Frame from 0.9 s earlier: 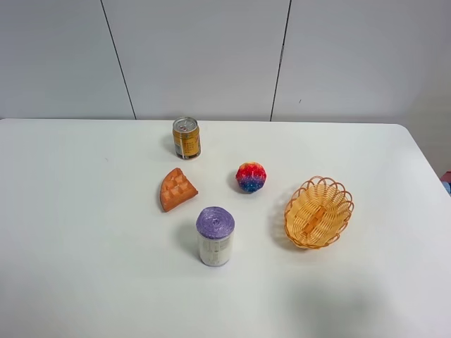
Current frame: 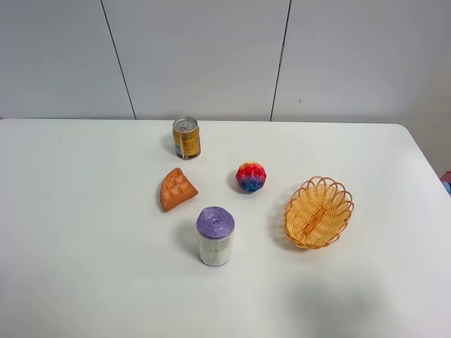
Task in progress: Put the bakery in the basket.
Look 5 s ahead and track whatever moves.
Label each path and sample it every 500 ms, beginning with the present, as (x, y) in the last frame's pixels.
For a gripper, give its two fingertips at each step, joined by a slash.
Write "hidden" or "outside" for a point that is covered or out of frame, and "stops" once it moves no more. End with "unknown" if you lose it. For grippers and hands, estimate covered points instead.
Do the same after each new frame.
brown waffle wedge: (176, 190) (176, 190) (176, 190) (176, 190) (176, 190) (176, 190) (176, 190) (176, 190) (175, 191) (201, 189) (251, 187)
black robot gripper: outside outside (75, 81)/(62, 63) (143, 132)/(133, 115) (177, 172)/(168, 154) (188, 184)/(173, 164) (193, 193)/(174, 171) (192, 198)/(173, 177) (191, 199)/(173, 179) (217, 202)/(200, 180) (270, 206)/(251, 178)

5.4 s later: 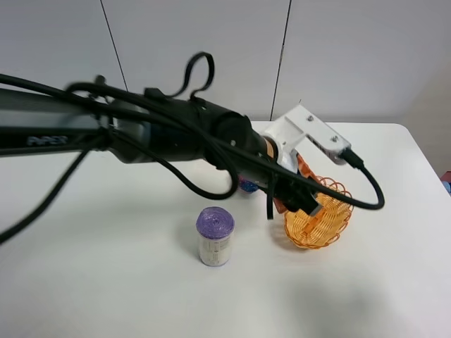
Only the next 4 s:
brown waffle wedge: (295, 184) (321, 200) (324, 210) (321, 221) stops
black robot gripper: (316, 210)/(295, 177) (341, 224)/(323, 194) (346, 232)/(328, 204) (353, 229)/(327, 202) (347, 168)/(322, 140) outside outside outside outside

